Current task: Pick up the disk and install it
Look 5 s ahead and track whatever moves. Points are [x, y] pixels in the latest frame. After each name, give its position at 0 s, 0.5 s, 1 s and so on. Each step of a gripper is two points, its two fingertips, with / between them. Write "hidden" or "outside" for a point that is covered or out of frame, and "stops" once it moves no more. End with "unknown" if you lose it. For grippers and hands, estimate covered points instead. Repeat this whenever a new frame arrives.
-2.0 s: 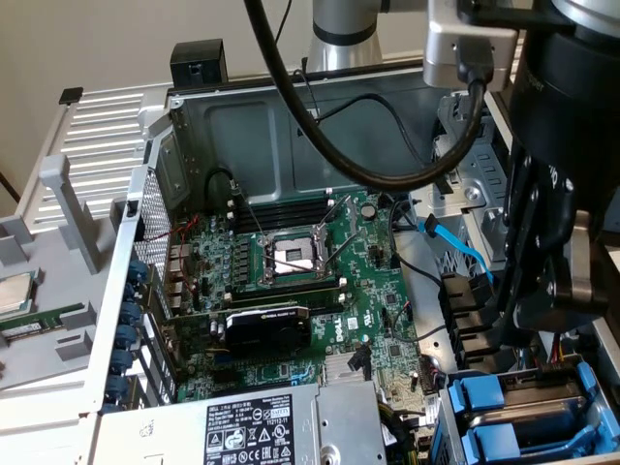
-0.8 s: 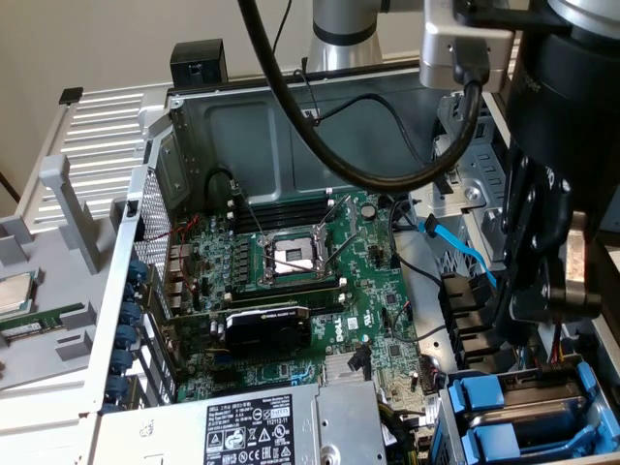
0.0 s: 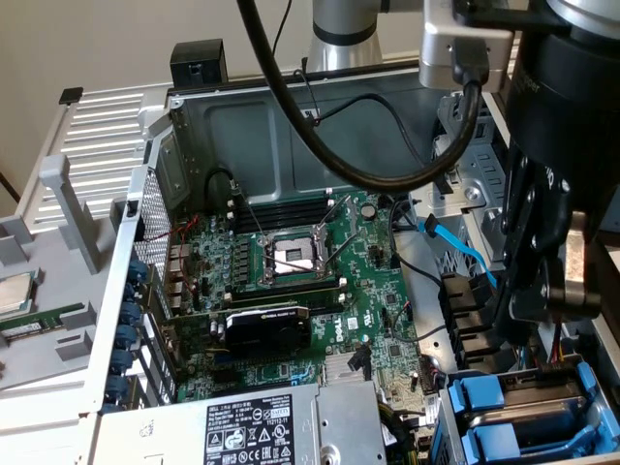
black robot gripper: [506, 332]/[519, 345] [506, 332]/[519, 345] [506, 332]/[519, 345] [506, 334]/[518, 347] [507, 337]/[518, 350] [507, 341]/[518, 353] [508, 344]/[518, 356] [508, 347]/[518, 358] [509, 350]/[520, 361] stops

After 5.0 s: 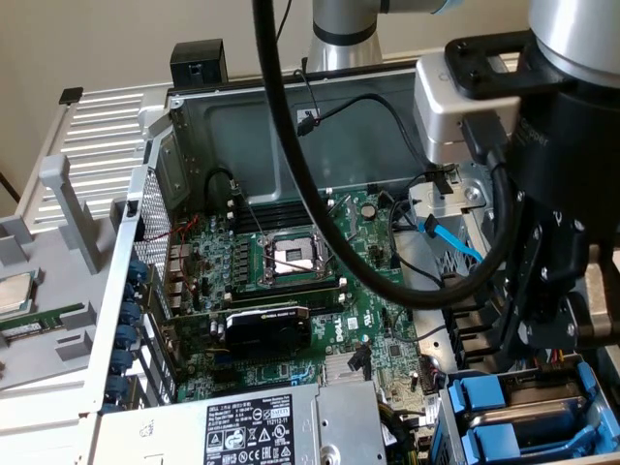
black robot gripper: [511, 352]/[522, 363] [512, 355]/[523, 366] [513, 358]/[524, 370] [514, 361]/[525, 373] [514, 363]/[525, 374] [514, 364]/[525, 375] [514, 365]/[525, 377] stops

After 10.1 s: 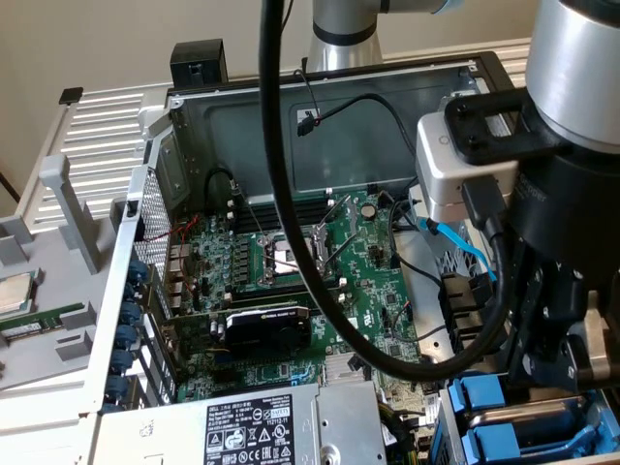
black robot gripper: [515, 374]/[526, 386] [517, 374]/[527, 386] [518, 373]/[529, 386] [519, 373]/[530, 386] [522, 370]/[533, 383] [526, 363]/[537, 376] [529, 354]/[541, 368] [527, 338]/[545, 361] [527, 332]/[547, 357] stops

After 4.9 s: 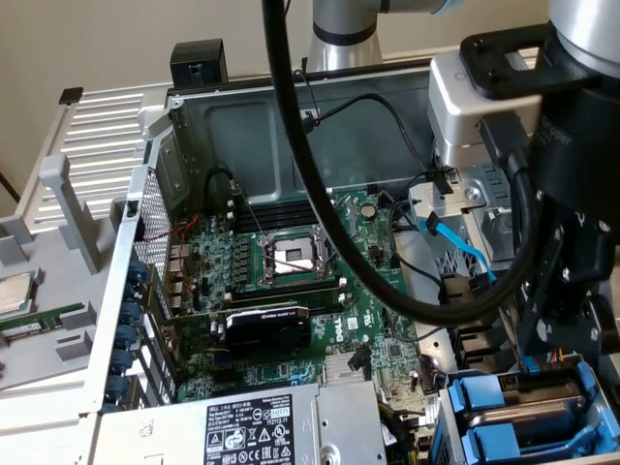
black robot gripper: [527, 330]/[547, 357] [527, 334]/[548, 357] [526, 337]/[549, 357] [526, 341]/[550, 357] [527, 343]/[553, 356] [527, 344]/[556, 356] [527, 346]/[558, 355] [528, 348]/[561, 355] [529, 349]/[564, 353] [530, 350]/[568, 352] [531, 352]/[571, 350]

